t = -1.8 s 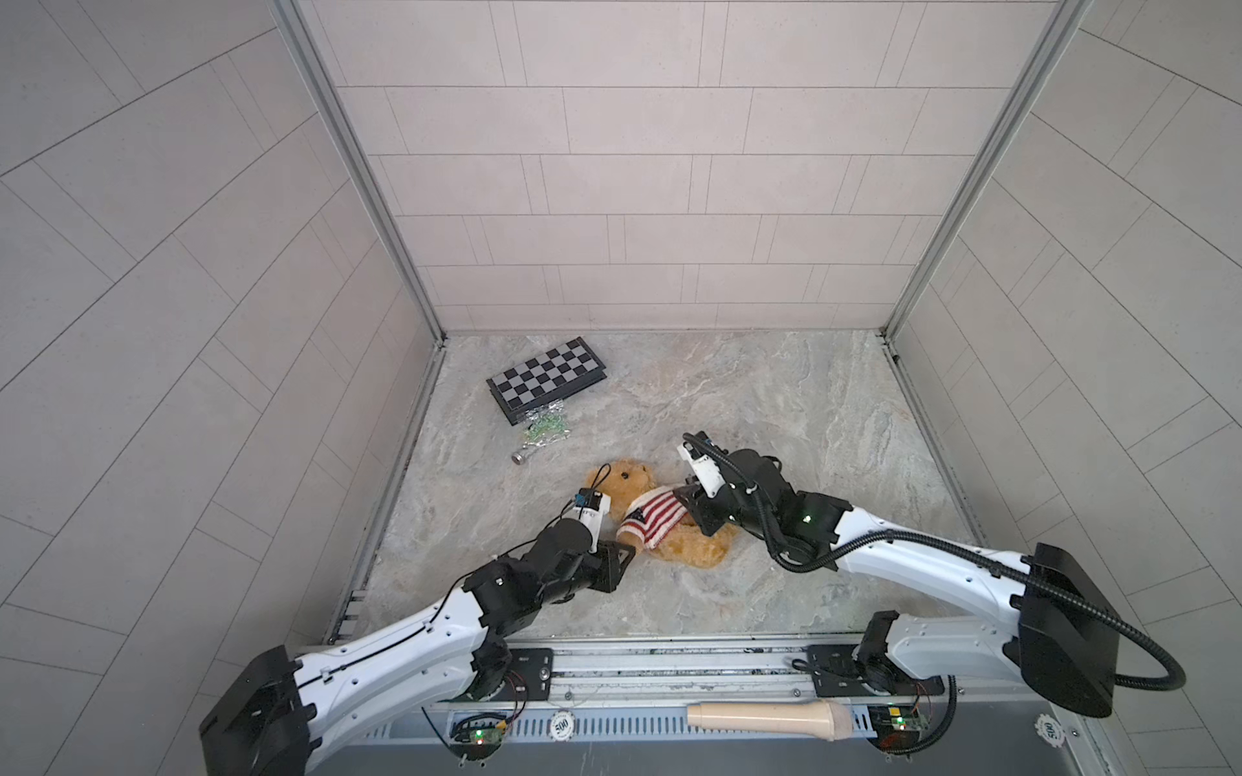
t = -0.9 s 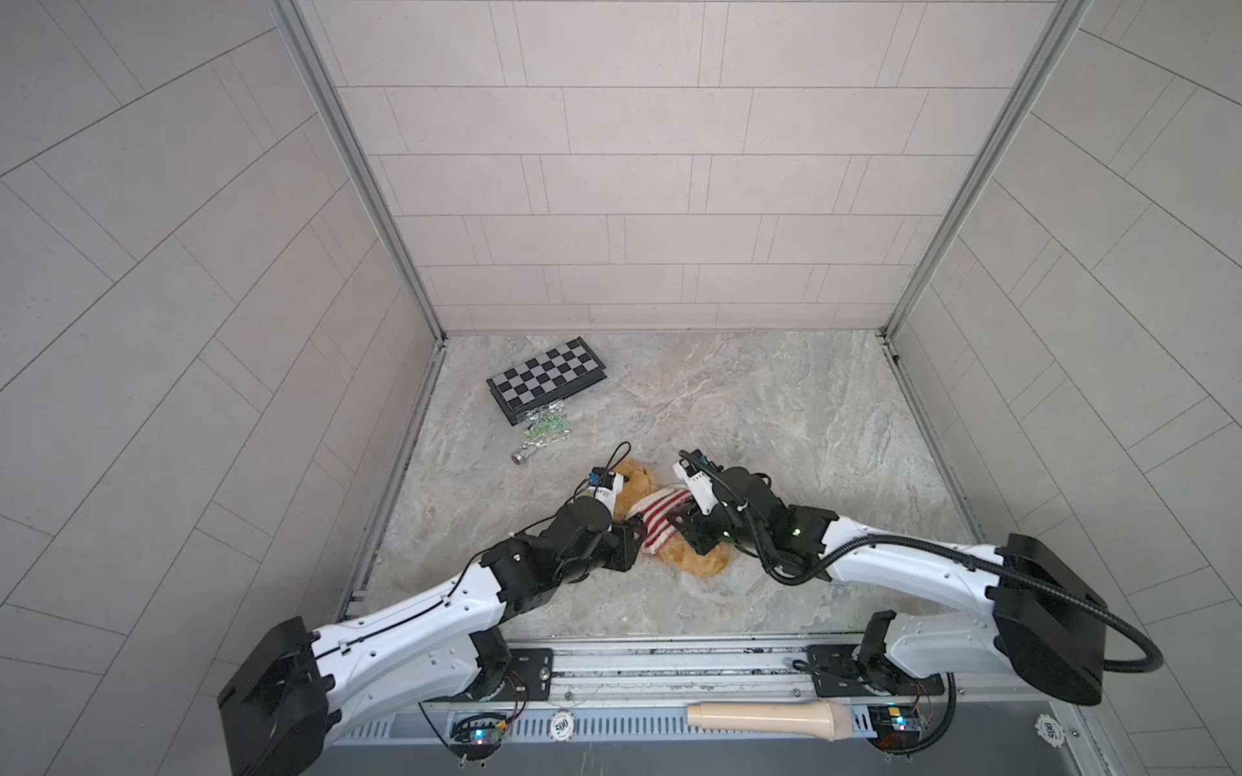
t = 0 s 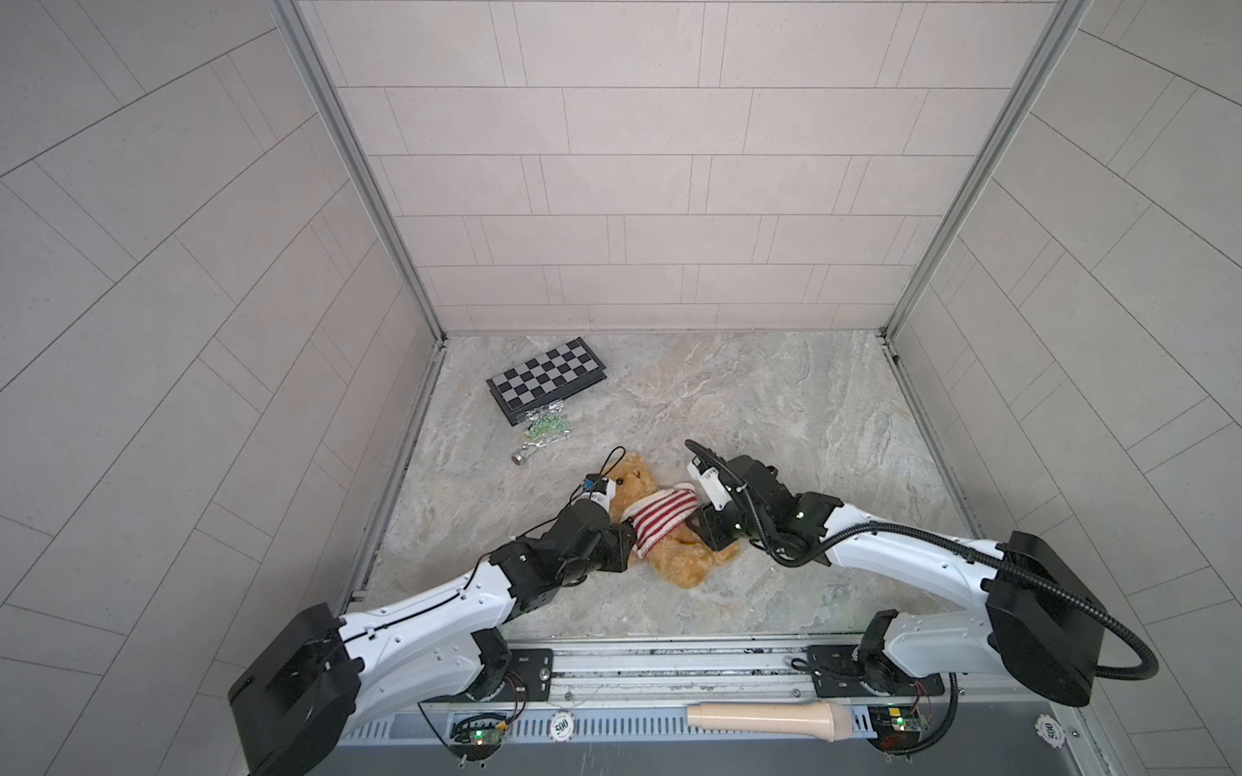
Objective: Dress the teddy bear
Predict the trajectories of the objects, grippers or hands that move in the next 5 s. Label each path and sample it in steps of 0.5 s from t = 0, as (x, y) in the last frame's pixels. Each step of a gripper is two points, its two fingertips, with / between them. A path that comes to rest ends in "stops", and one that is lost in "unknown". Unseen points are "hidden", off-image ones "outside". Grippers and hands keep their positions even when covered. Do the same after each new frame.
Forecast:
brown teddy bear: (664, 520) (646, 530) (645, 530) (646, 530) (637, 531) (625, 535) stops
red and white striped sweater: (660, 514) (650, 526) (653, 522) (655, 519) (645, 522) (634, 526) stops
right gripper: (687, 518)/(693, 526) (662, 537)/(668, 545) (670, 525)/(676, 532) (691, 501)/(697, 506) (668, 510)/(673, 517) (648, 530)/(654, 538) (643, 536)/(649, 544) (657, 530)/(661, 537) (666, 521)/(670, 528) stops

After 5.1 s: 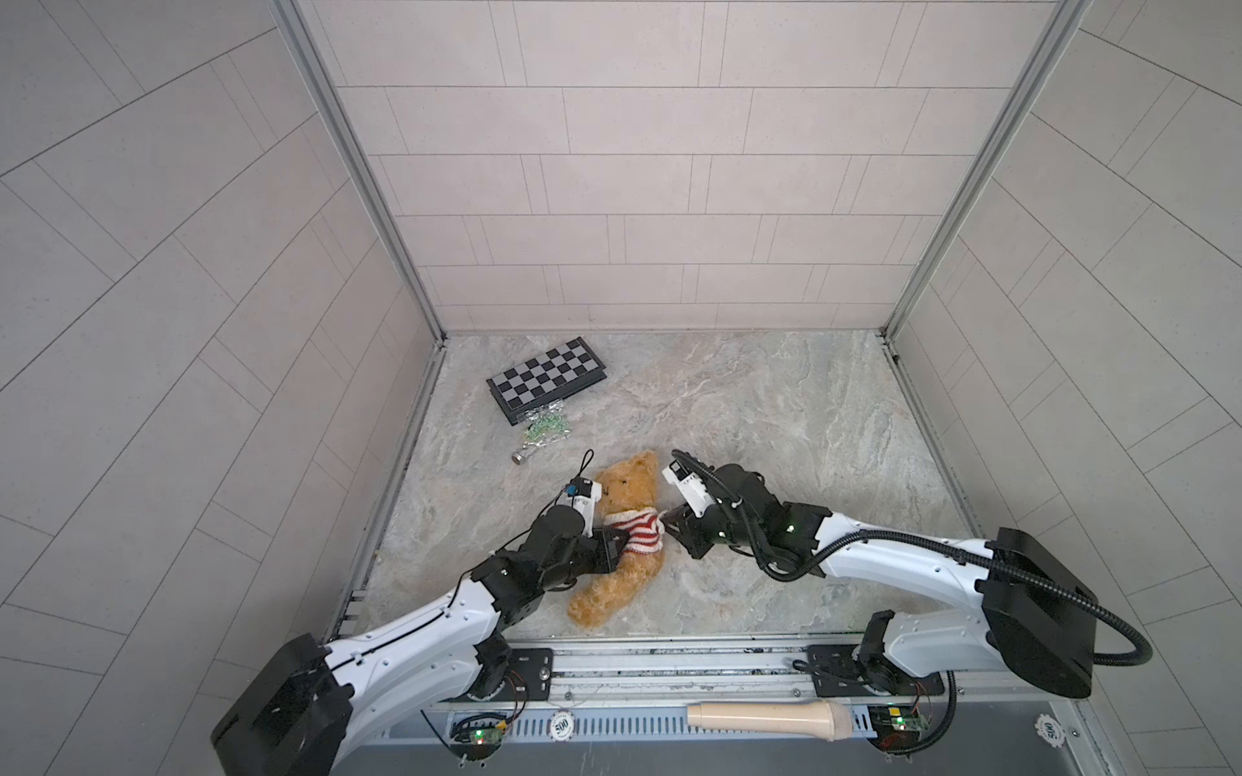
right gripper: (660, 514)/(664, 522) (656, 524)/(660, 532) (645, 529)/(651, 537) (634, 536)/(640, 543) (631, 534)/(637, 542) (643, 528)/(648, 536) (662, 526)/(666, 533) (655, 516)/(659, 525) (640, 518)/(646, 528) stops

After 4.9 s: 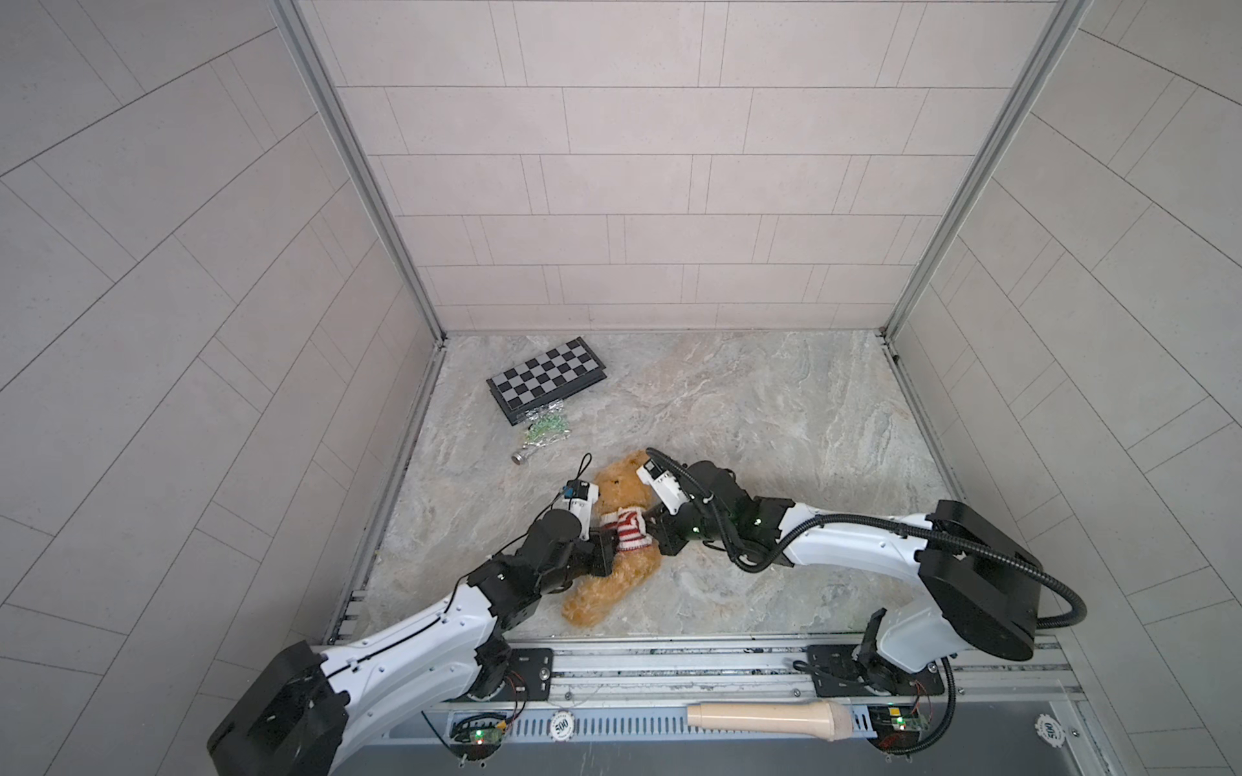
brown teddy bear: (619, 535) (633, 534) (652, 518) (673, 501) (681, 504) (685, 511) (671, 519) (671, 521) (677, 518) stops
red and white striped sweater: (627, 528) (641, 535) (655, 521) (669, 505) (677, 505) (679, 510) (667, 519) (665, 520) (669, 517) stops
left gripper: (619, 533)/(615, 528) (626, 533)/(622, 528) (650, 532)/(645, 526) (677, 530)/(670, 524) (674, 519)/(668, 513) (659, 510)/(655, 504) (641, 512)/(637, 506) (642, 522)/(638, 516) (652, 532)/(648, 526) (660, 534)/(656, 528) (673, 537)/(669, 531)
right gripper: (642, 514)/(648, 524) (658, 524)/(662, 532) (673, 512)/(677, 520) (689, 497)/(693, 505) (694, 498)/(698, 506) (694, 504)/(699, 511) (681, 514)/(687, 520) (682, 522)/(687, 528) (683, 533)/(689, 536) (682, 549)/(692, 537) (684, 546)/(694, 535)

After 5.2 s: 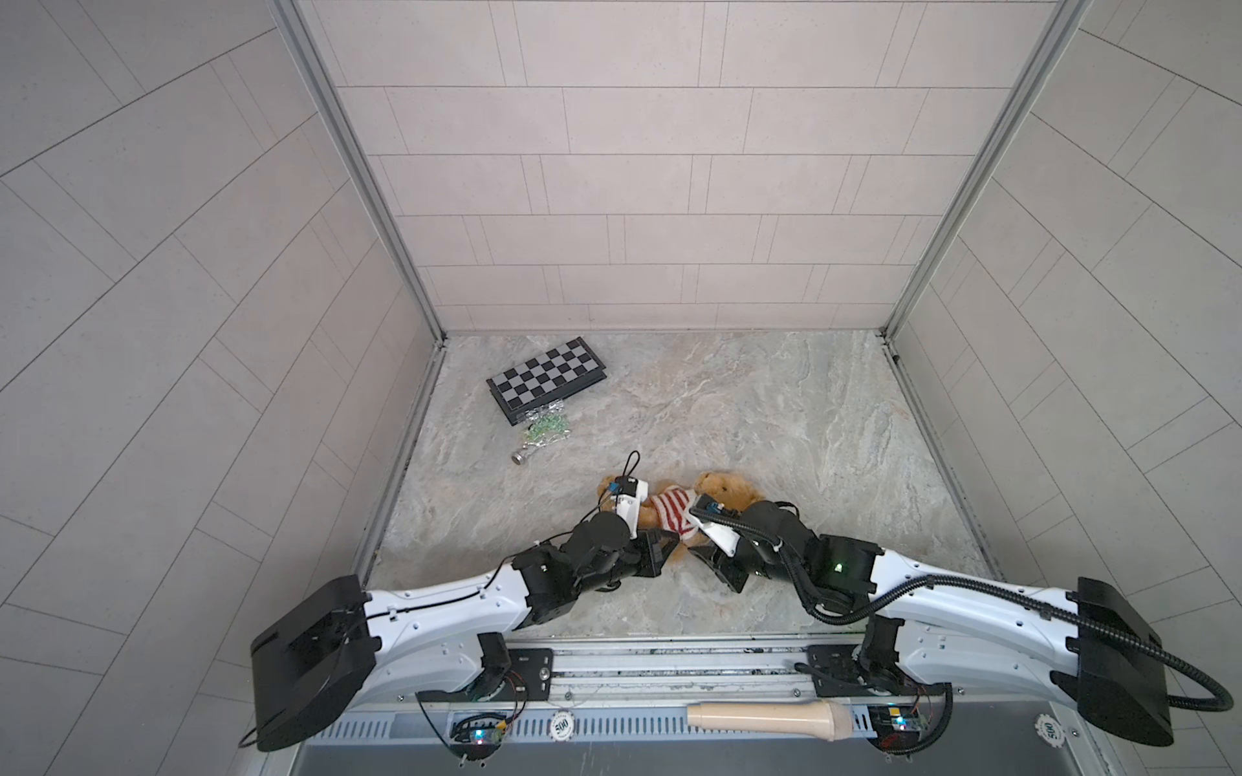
brown teddy bear: (679, 512) (668, 510) (673, 515) (677, 519) (674, 526) (672, 528) (671, 532) (672, 542) (674, 543) (677, 539) (675, 526)
red and white striped sweater: (675, 512) (671, 510) (671, 516) (670, 521) (663, 527) (660, 526) (660, 529) (664, 542) (666, 542) (668, 537) (666, 522)
left gripper: (677, 537)/(673, 532) (683, 537)/(679, 532) (665, 530)/(661, 524) (650, 524)/(646, 518) (648, 525)/(645, 520) (653, 529)/(649, 523) (652, 528)/(649, 522) (648, 528)/(644, 522) (647, 527)/(643, 521) (648, 524)/(644, 518) (642, 504)/(639, 499)
right gripper: (685, 545)/(695, 533) (695, 526)/(701, 522) (702, 528)/(708, 523) (706, 532)/(712, 526) (697, 543)/(704, 537) (671, 558)/(682, 550) (673, 550)/(684, 545) (689, 538)/(696, 536) (685, 522)/(691, 528) (675, 512)/(681, 518) (685, 483)/(689, 491)

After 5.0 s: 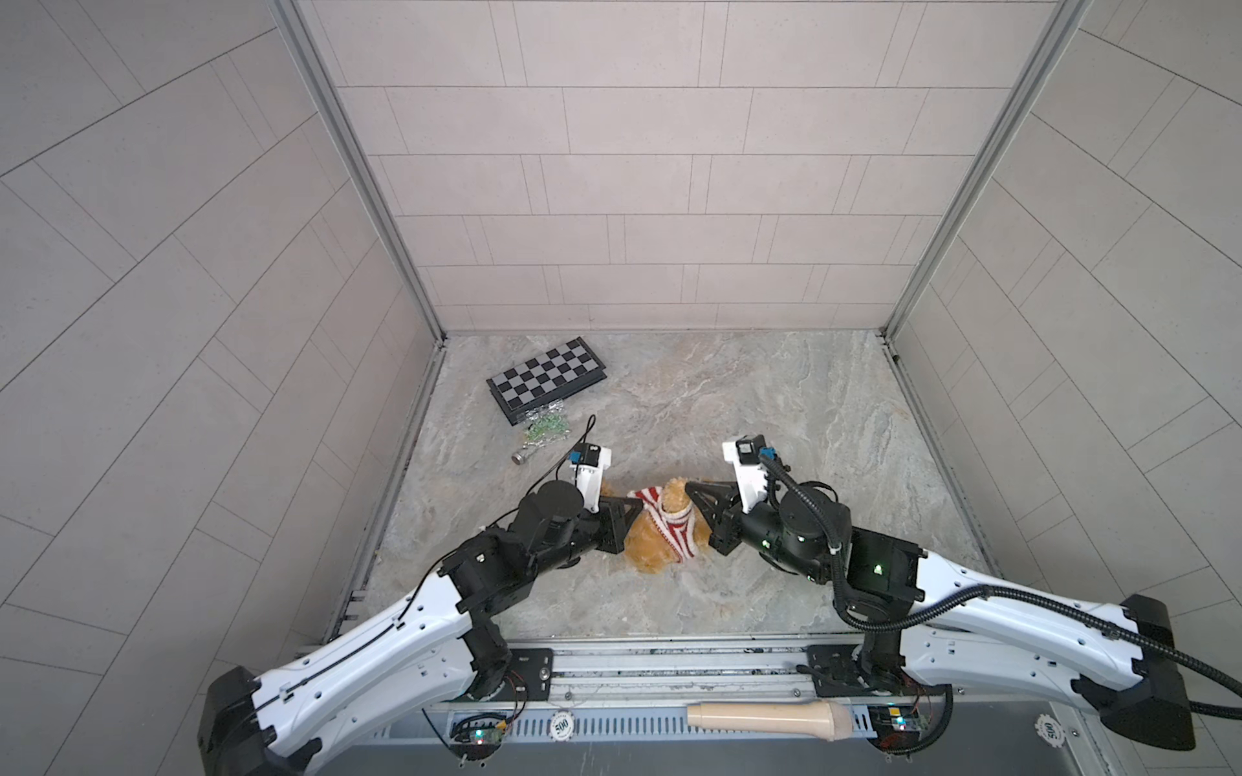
brown teddy bear: (675, 526) (693, 518) (697, 515) (702, 512) (706, 508) (705, 508) (703, 508) (698, 514) stops
red and white striped sweater: (666, 522) (689, 514) (694, 512) (699, 509) (704, 506) (702, 506) (699, 506) (691, 511) (684, 518) stops
left gripper: (642, 504)/(639, 499) (670, 502)/(666, 497) (679, 503)/(675, 497) (689, 504)/(685, 498) (699, 504)/(695, 499) (693, 503)/(689, 497) (688, 501)/(684, 495) (676, 502)/(672, 496) (662, 510)/(659, 504) stops
right gripper: (685, 483)/(689, 491) (712, 477)/(716, 483) (712, 475)/(715, 482) (711, 473)/(715, 480) (710, 471)/(714, 479) (708, 476)/(712, 483) (705, 480)/(711, 486) (706, 480)/(710, 485) stops

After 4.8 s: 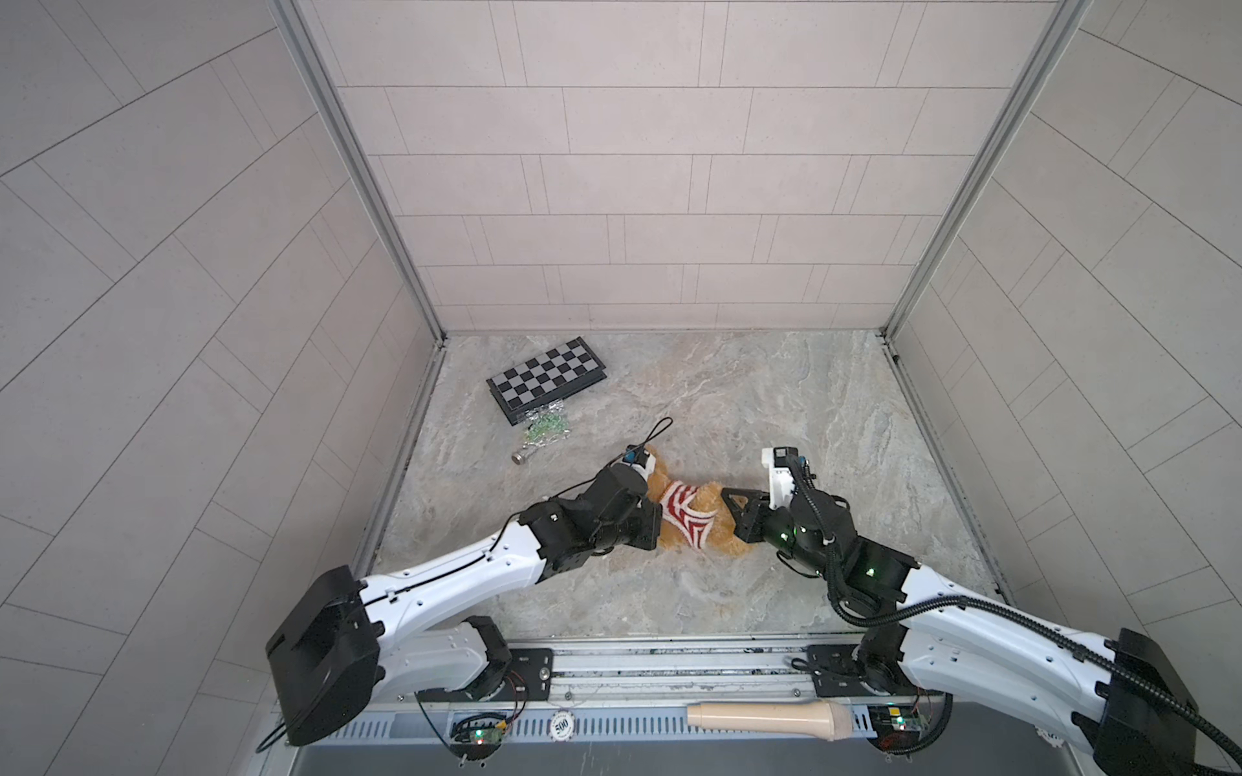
left gripper: (664, 510)/(660, 504) (648, 504)/(644, 499) (666, 489)/(662, 483) (683, 473)/(679, 468) (685, 468)/(681, 462) (687, 466)/(683, 460) (685, 466)/(682, 460) (683, 466)/(680, 460) (677, 462)/(673, 457) (680, 490)/(673, 490) (687, 526)/(675, 533)
right gripper: (720, 489)/(724, 495) (706, 475)/(710, 481) (711, 468)/(716, 473) (716, 460)/(722, 466) (720, 488)/(726, 494) (709, 515)/(717, 514) stops

